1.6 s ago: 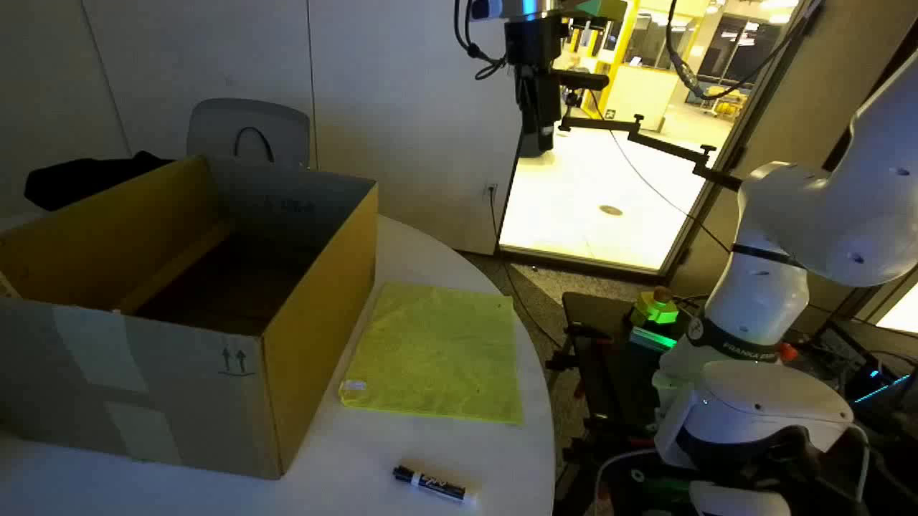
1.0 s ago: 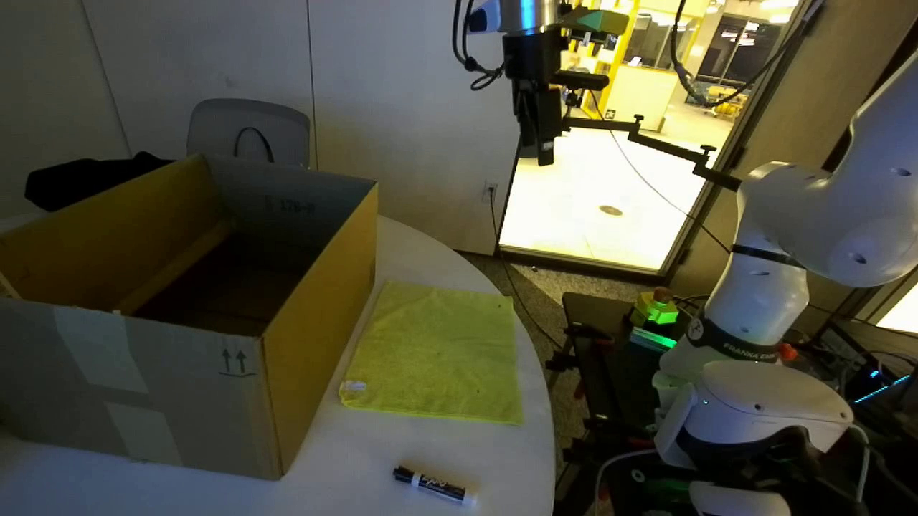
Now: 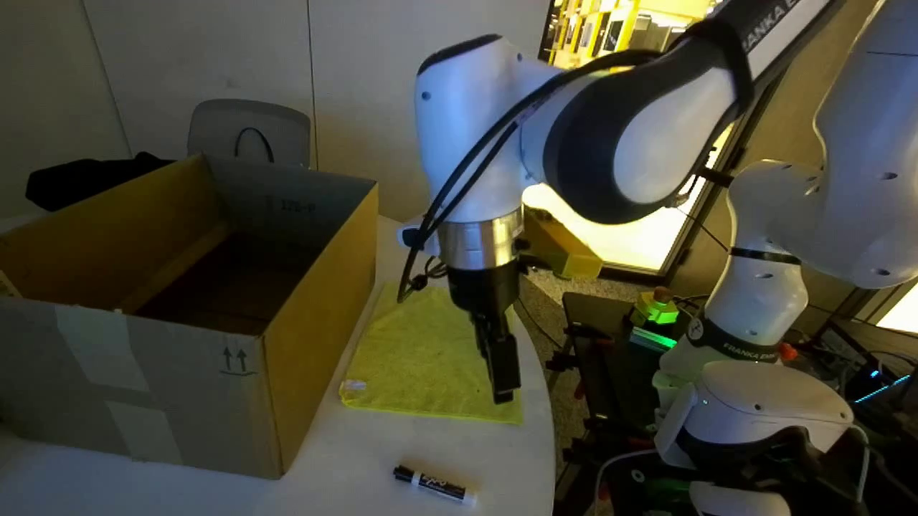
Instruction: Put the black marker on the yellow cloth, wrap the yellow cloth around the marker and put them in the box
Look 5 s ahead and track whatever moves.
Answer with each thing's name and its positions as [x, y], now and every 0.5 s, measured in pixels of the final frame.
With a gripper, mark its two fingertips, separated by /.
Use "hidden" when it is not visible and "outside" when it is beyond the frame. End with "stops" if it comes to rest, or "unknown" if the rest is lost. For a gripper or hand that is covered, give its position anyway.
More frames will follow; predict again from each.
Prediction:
black marker: [433, 484] [433, 484] [433, 484] [433, 484] [433, 484] [433, 484] [440, 476] [452, 439] [441, 386] [438, 340] [445, 336]
gripper: [484, 343]/[502, 392] [449, 398]/[455, 449] [424, 420]/[424, 471] [423, 427]/[423, 478] [423, 450]/[423, 509] [423, 455]/[421, 515] [431, 463]/[432, 488] [452, 440]/[455, 452] [431, 377]/[433, 387] [432, 332]/[433, 341] [440, 331]/[441, 339]

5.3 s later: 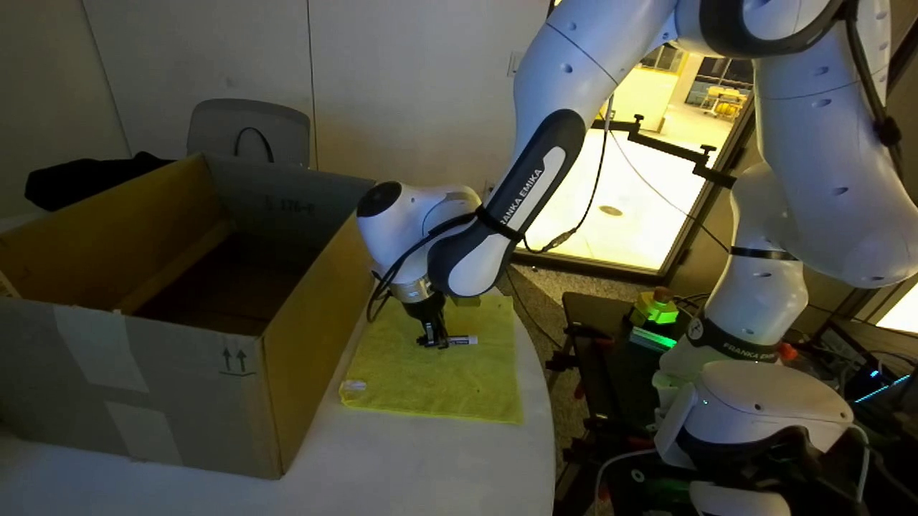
yellow cloth: [436, 353] [436, 353] [436, 353] [436, 353] [436, 353] [436, 353] [438, 359] [438, 359] [439, 350] [440, 341] [442, 332]
gripper: [443, 336]/[443, 344] [438, 324]/[439, 351] [424, 334]/[425, 372] [426, 371]/[434, 411] [432, 381]/[442, 421] [433, 387]/[444, 427] [435, 394]/[441, 420] [442, 392]/[443, 397] [451, 360]/[451, 364] [447, 328]/[447, 332] [451, 315]/[449, 319]

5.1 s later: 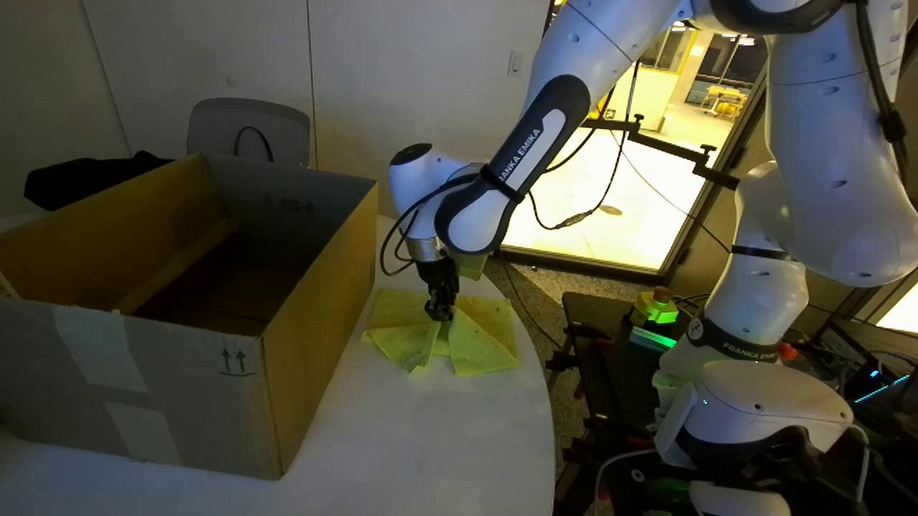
gripper: [451, 317]/[449, 320] [452, 321]/[448, 327] [454, 290]/[438, 310] [465, 272]/[443, 293] [476, 283]/[456, 305] [481, 290]/[462, 312] [483, 295]/[469, 313] [485, 310]/[480, 316] [484, 327]/[484, 328] [480, 327]/[479, 330] [468, 304]/[467, 307]

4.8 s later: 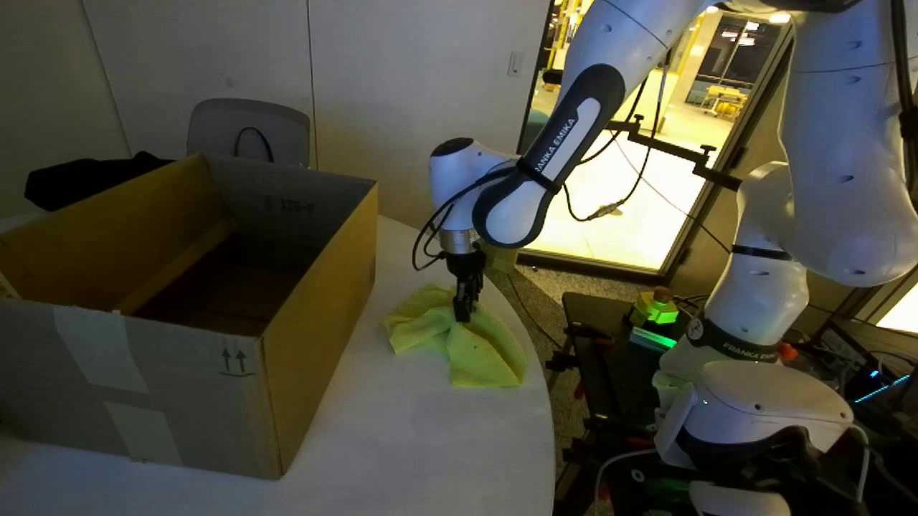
yellow cloth: [456, 335] [453, 334] [441, 348] stops
gripper: [473, 313]/[472, 316] [461, 305]/[460, 308] [432, 338]/[432, 338] [420, 365]/[420, 365] [418, 363]/[412, 382] [421, 342]/[415, 382] [431, 329]/[428, 366] [440, 338]/[439, 374] [445, 351]/[442, 386] [448, 352]/[439, 387] [448, 357]/[442, 376]

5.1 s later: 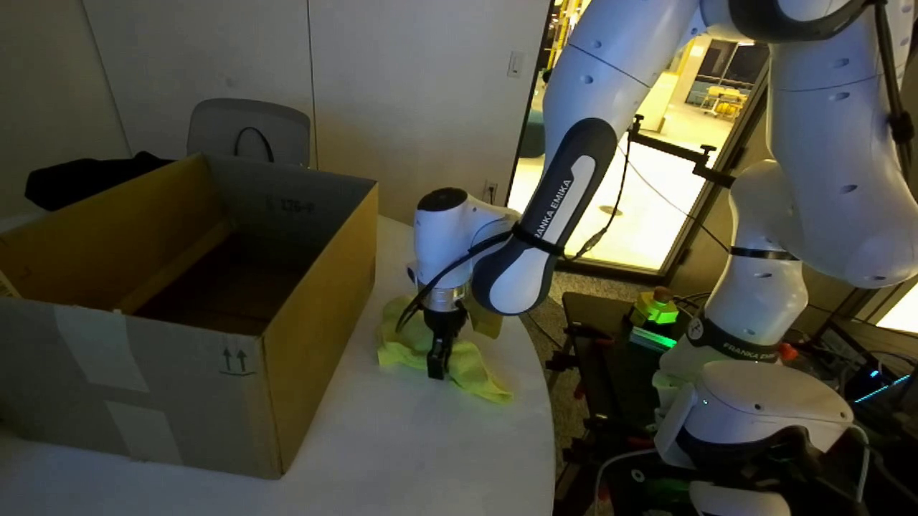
yellow cloth: [438, 353] [443, 328] [441, 285] [410, 227] [343, 196] [279, 204] [247, 235] [259, 254] [264, 293] [267, 314] [267, 314]
gripper: [449, 357]/[443, 374] [451, 350]/[451, 350] [444, 291]/[443, 293] [414, 223]/[413, 224] [346, 194]/[344, 195] [279, 211]/[276, 213] [258, 241]/[254, 243] [275, 227]/[250, 242] [292, 187]/[255, 216] [355, 144]/[340, 169] [424, 134]/[419, 156]

